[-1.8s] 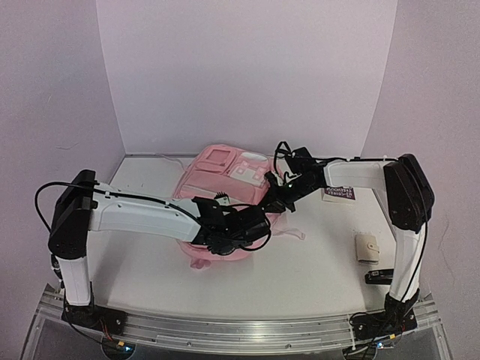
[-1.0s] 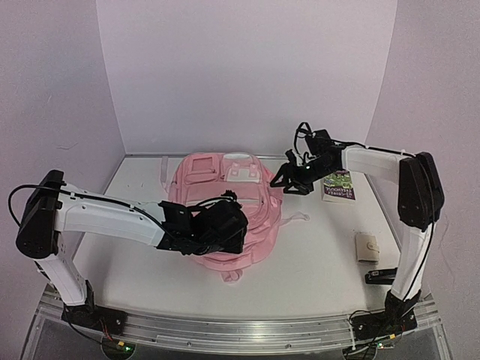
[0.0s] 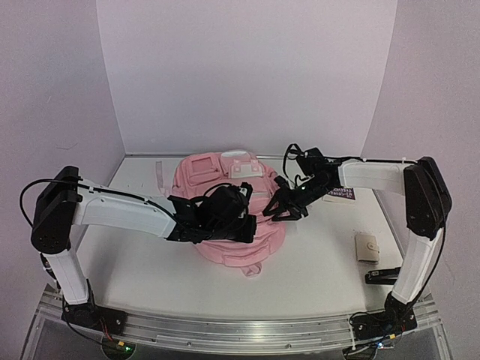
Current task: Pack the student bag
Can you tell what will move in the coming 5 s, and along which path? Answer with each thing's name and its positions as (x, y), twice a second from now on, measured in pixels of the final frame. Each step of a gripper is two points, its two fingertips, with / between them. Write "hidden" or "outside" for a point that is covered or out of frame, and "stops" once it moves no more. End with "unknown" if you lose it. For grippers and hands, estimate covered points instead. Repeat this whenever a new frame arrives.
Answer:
purple paperback book: (338, 185) (338, 185) (338, 185) (338, 185) (338, 185) (338, 185) (338, 185) (338, 185) (339, 185) (338, 185) (328, 185)
left gripper: (256, 224)/(253, 222) (243, 229)/(241, 227) (217, 225)/(215, 223) (199, 210)/(197, 208) (190, 197)/(189, 195) (176, 187)/(174, 184) (201, 189)/(199, 186) (207, 192)/(205, 189) (209, 195)/(207, 192) (212, 197)/(210, 195) (225, 193)/(224, 191)
right gripper: (263, 214)/(271, 219) (271, 211)/(273, 212) (275, 209)/(277, 211) (273, 207)/(274, 208) (265, 207)/(267, 209) (261, 210)/(263, 212) (279, 186)/(292, 192) (293, 185)/(305, 188) (305, 187)/(315, 187) (317, 189)/(324, 186) (319, 181)/(324, 180)

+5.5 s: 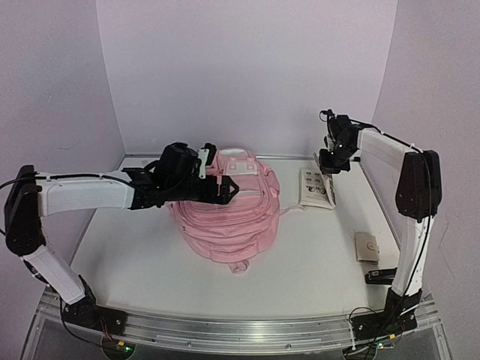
pink backpack: (227, 204) (227, 204) (227, 204) (227, 204) (225, 204) (221, 203) stops
purple paperback book: (318, 186) (312, 191) (308, 194) (305, 194) (303, 195) (301, 198) (298, 200) (298, 188) (299, 171) (298, 154) (287, 143)
left gripper: (239, 189)/(238, 187) (292, 190)/(289, 186) (316, 197)/(313, 192) (317, 205)/(312, 200) (313, 209)/(308, 203) (304, 210)/(300, 205) (296, 211)/(292, 207) (292, 198)/(288, 196) (290, 180)/(287, 179) (285, 166)/(282, 166) (279, 157)/(276, 158)
right gripper: (321, 173)/(324, 173) (318, 175)/(321, 177) (316, 175)/(318, 178) (313, 176)/(315, 179) (313, 173)/(317, 179) (315, 166)/(324, 178) (317, 158)/(331, 177) (320, 153)/(333, 171) (317, 149)/(330, 164) (316, 141)/(321, 148) (307, 130)/(311, 135)

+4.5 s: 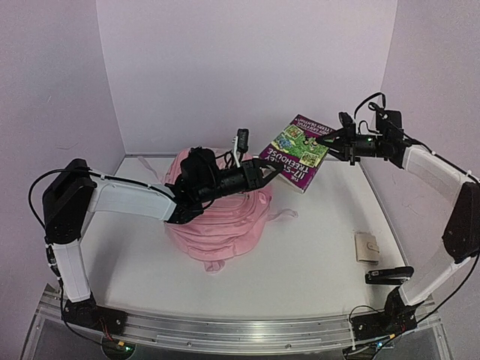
pink backpack: (218, 202) (218, 202) (218, 202) (218, 202) (218, 202) (218, 202) (218, 202) (219, 202) (232, 198) (274, 188) (273, 188)
purple paperback book: (297, 153) (287, 142) (276, 131) (270, 136) (245, 144) (216, 143) (197, 139) (195, 142) (194, 148) (196, 169) (185, 188)
left gripper: (284, 166)/(281, 166) (279, 156)/(276, 158) (274, 147)/(270, 149) (260, 152)/(257, 155) (233, 160)/(231, 163) (207, 158)/(205, 161) (190, 155)/(187, 157) (187, 157)/(184, 160) (186, 162)/(183, 165) (188, 179)/(185, 182) (179, 195)/(176, 199)
right gripper: (316, 139)/(319, 145) (306, 129)/(310, 134) (297, 119)/(301, 124) (290, 124)/(295, 131) (282, 127)/(290, 139) (266, 143)/(277, 154) (250, 159)/(262, 166) (251, 161)/(258, 165) (266, 162)/(268, 164) (312, 162)/(314, 164) (284, 168)/(287, 170)

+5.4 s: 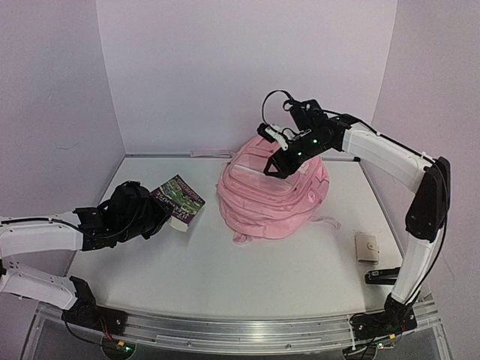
pink backpack: (273, 189) (273, 189) (273, 189) (272, 189) (271, 188) (271, 188) (271, 189) (268, 191) (273, 193) (274, 198) (263, 203)
purple paperback book: (176, 202) (173, 197) (170, 198) (169, 198) (170, 197) (180, 194) (207, 187) (226, 202) (244, 191) (246, 188) (247, 185)
left gripper: (173, 207)/(169, 211) (169, 203)/(166, 207) (166, 205)/(164, 209) (165, 205)/(163, 209) (165, 204)/(163, 208) (174, 202)/(171, 206) (195, 195)/(193, 199) (214, 209)/(211, 213) (236, 195)/(234, 200) (242, 189)/(239, 193) (244, 184)/(241, 190)
right gripper: (264, 173)/(268, 175) (247, 201)/(256, 204) (245, 198)/(255, 202) (245, 200)/(254, 203) (245, 204)/(252, 207) (246, 192)/(250, 194) (249, 171)/(253, 173) (247, 169)/(251, 172) (253, 180)/(257, 182) (252, 181)/(256, 182) (242, 178)/(246, 180)

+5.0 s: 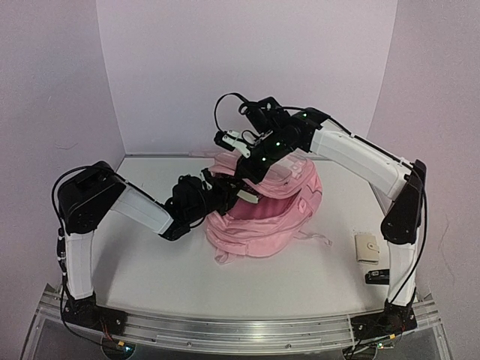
pink backpack: (263, 202) (261, 204) (261, 203) (261, 202) (263, 201) (266, 198) (269, 201) (271, 205) stops
left gripper: (244, 184)/(241, 190) (241, 183)/(237, 191) (244, 189)/(241, 195) (242, 186)/(238, 201) (229, 181)/(225, 194) (208, 178)/(206, 177) (210, 187)/(207, 183) (218, 198)/(214, 194) (222, 203)/(218, 199) stops
right gripper: (242, 178)/(246, 180) (240, 177)/(244, 179) (239, 175)/(243, 177) (238, 175)/(242, 177) (241, 185)/(245, 187) (248, 204)/(251, 206) (256, 213)/(259, 215) (264, 221)/(267, 222) (268, 224)/(271, 225) stops

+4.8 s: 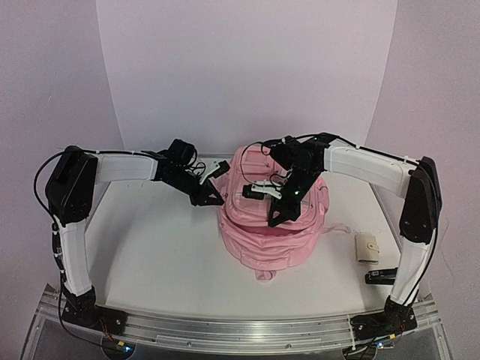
pink backpack: (273, 208) (271, 209) (271, 209) (270, 209) (267, 202) (267, 201) (267, 201) (267, 201) (267, 201) (267, 201) (262, 202)
left gripper: (224, 203)/(223, 201) (219, 201)/(218, 199) (220, 219)/(218, 217) (218, 232)/(217, 229) (232, 252)/(228, 248) (204, 206)/(201, 203) (215, 213)/(213, 210) (221, 214)/(218, 210) (220, 211)/(218, 208) (214, 208)/(212, 206) (215, 218)/(213, 215)
right gripper: (269, 226)/(272, 227) (268, 230)/(271, 230) (266, 231)/(269, 232) (266, 231)/(269, 232) (252, 216)/(255, 218) (251, 216)/(254, 217) (251, 217)/(254, 218) (251, 217)/(254, 218) (250, 217)/(253, 218) (250, 218)/(253, 219) (245, 220)/(248, 221)

